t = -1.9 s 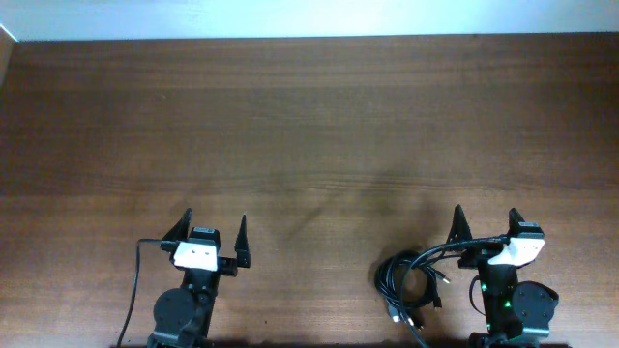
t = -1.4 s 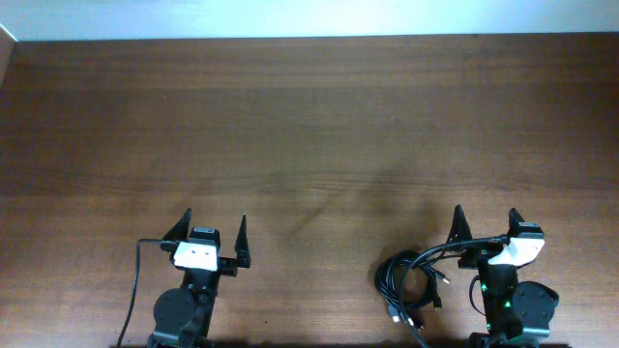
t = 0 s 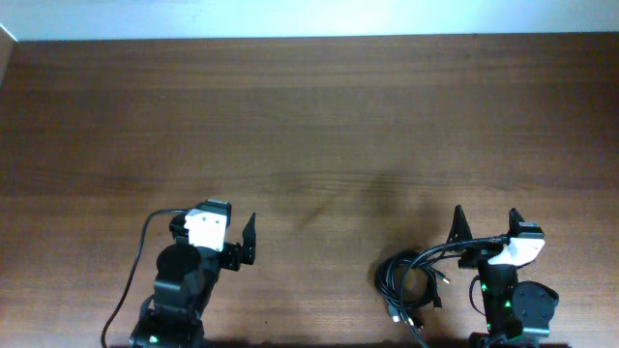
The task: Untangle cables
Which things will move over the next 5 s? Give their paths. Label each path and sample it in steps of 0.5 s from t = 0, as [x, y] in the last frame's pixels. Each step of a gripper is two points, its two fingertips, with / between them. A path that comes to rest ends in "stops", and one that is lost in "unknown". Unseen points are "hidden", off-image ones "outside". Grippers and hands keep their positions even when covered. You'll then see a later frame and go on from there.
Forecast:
black coiled cable bundle: [408, 284] [408, 284] [408, 284] [408, 284] [408, 284] [363, 215] [313, 174] [299, 178] [299, 178] [306, 184] [314, 189]
robot's left gripper: [202, 206]/[251, 216] [237, 184]/[279, 196] [228, 181]/[269, 190] [228, 180]/[269, 189] [228, 180]/[269, 189] [228, 179]/[269, 188] [245, 174]/[282, 187] [247, 198]/[289, 190] [248, 195]/[290, 187] [282, 191]/[291, 190] [278, 174]/[281, 174]
robot's right gripper: [459, 207]/[509, 210] [459, 207]/[509, 210] [455, 222]/[501, 226] [396, 214]/[434, 227] [374, 270]/[409, 285] [355, 199]/[361, 200] [327, 164]/[338, 167] [333, 165]/[349, 169] stops

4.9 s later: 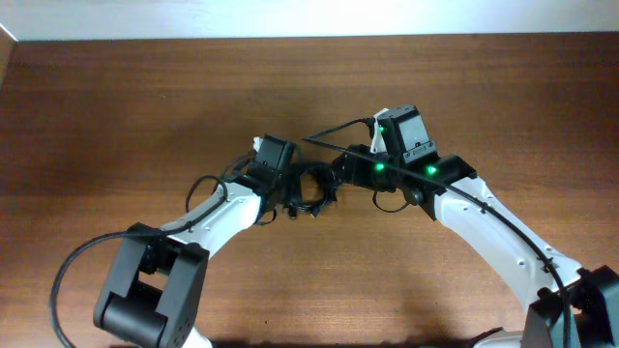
black coiled cable bundle: [312, 189] [319, 192] [325, 196] [316, 187] [298, 171] [309, 184] [318, 193] [314, 186] [302, 176] [300, 175] [308, 181]
robot's left gripper: [284, 186]/[287, 186] [298, 172]/[299, 173] [307, 176]/[308, 177] [295, 167]/[297, 168] [256, 164]/[257, 163] [289, 166]/[290, 166] [301, 171]/[302, 172] [292, 166]/[294, 167] [277, 162]/[278, 163] [286, 165]/[287, 166] [287, 165]/[288, 166]
robot's right gripper: [334, 165]/[350, 170] [332, 177]/[349, 172] [333, 184]/[348, 176] [337, 175]/[337, 175] [344, 173]/[344, 173] [321, 181]/[342, 172] [330, 183]/[344, 175] [348, 178]/[349, 178] [327, 186]/[357, 174] [327, 190]/[347, 177] [332, 185]/[332, 185]

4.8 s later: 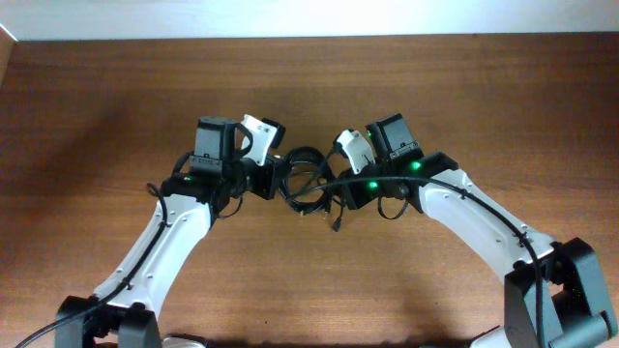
black coiled cable bundle: [308, 183] [309, 178] [301, 180] [291, 181] [281, 180] [272, 180] [272, 180] [278, 172] [305, 162] [319, 186] [301, 210]
robot's left gripper: [288, 166]/[289, 167] [287, 165]/[288, 165] [294, 169]/[295, 170] [253, 159]/[294, 169] [202, 175]/[247, 162] [202, 175]/[246, 162] [202, 175]/[246, 162] [202, 175]/[247, 161] [216, 167]/[261, 158] [269, 154]/[295, 171] [284, 171]/[288, 200]
robot's right gripper: [335, 188]/[335, 188] [318, 150]/[319, 150] [341, 156]/[354, 152] [336, 179]/[369, 169] [299, 211]/[312, 182] [295, 223]/[300, 195] [295, 229]/[300, 194] [300, 201]/[301, 199] [316, 160]/[316, 160] [341, 178]/[341, 178] [316, 205]/[316, 205]

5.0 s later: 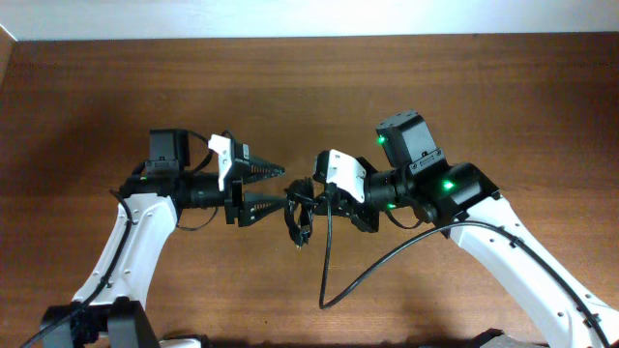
black coiled cable bundle: [301, 210] [300, 210] [300, 210] [300, 209] [297, 208] [294, 206] [302, 193] [304, 177] [304, 179] [314, 183] [317, 166]
robot's left gripper: [283, 171]/[288, 200] [286, 168]/[290, 206] [295, 178]/[296, 202] [295, 187]/[295, 187] [294, 180]/[294, 180] [281, 174]/[281, 174] [281, 169]/[284, 182] [275, 156]/[287, 194] [276, 160]/[286, 192] [302, 170]/[310, 208] [289, 163]/[310, 191]
robot's right gripper: [317, 204]/[317, 204] [312, 211]/[312, 211] [310, 212]/[310, 211] [311, 233]/[312, 181] [315, 201]/[339, 164] [311, 217]/[318, 187] [312, 200]/[312, 200] [324, 181]/[324, 180] [313, 191]/[313, 191] stops

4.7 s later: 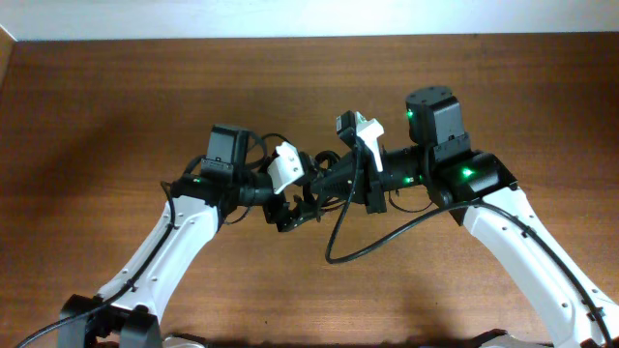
black coiled cable bundle: [319, 183] [315, 151] [333, 170] [348, 189] [350, 189] [350, 189] [348, 190] [346, 200] [344, 213] [341, 226] [334, 218]
robot's left gripper: [310, 173]/[323, 211] [296, 173]/[299, 177] [269, 160]/[282, 169] [264, 155]/[298, 177] [306, 174]/[335, 192] [321, 182]/[348, 197] [332, 185]/[333, 186] [283, 165]/[284, 165] [314, 177]/[316, 178] [336, 196]/[337, 197] [328, 193]/[328, 195]
robot's right gripper: [313, 186]/[313, 186] [313, 186]/[313, 186] [349, 182]/[349, 181] [383, 192]/[383, 192] [384, 188]/[384, 188] [381, 188]/[381, 188] [381, 188]/[381, 188] [406, 193]/[414, 189] [368, 189]/[412, 173] [353, 190]/[393, 172] [381, 184]/[427, 178]

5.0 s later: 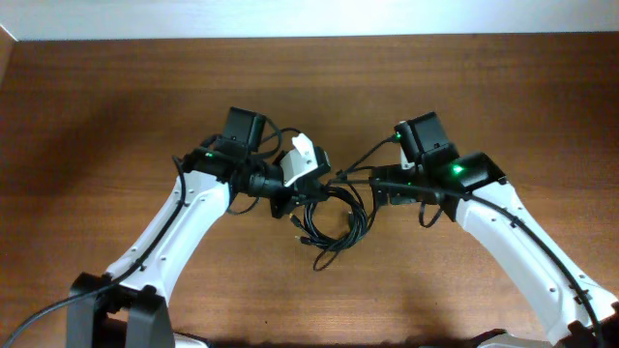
black coiled cable bundle: [334, 218] [314, 197] [314, 192] [333, 205] [340, 207] [336, 200] [333, 193] [303, 172] [305, 177] [318, 184] [316, 184]
robot's left gripper: [328, 193]/[328, 195] [291, 174]/[292, 176] [294, 169]/[295, 171] [332, 186]/[332, 187] [281, 182]/[307, 187] [317, 173]/[330, 196] [322, 180]/[322, 181] [283, 168]/[283, 169] [293, 171]/[294, 171] [304, 177]/[304, 178] [296, 178]/[296, 178]
robot's right gripper: [381, 184]/[427, 178] [444, 192]/[492, 207] [364, 189]/[391, 179] [336, 215]/[340, 212] [341, 206]/[341, 206] [340, 206]/[340, 206] [325, 203]/[328, 200] [335, 189]/[366, 191] [326, 193]/[353, 193] [330, 189]/[361, 190] [394, 199]/[431, 212]

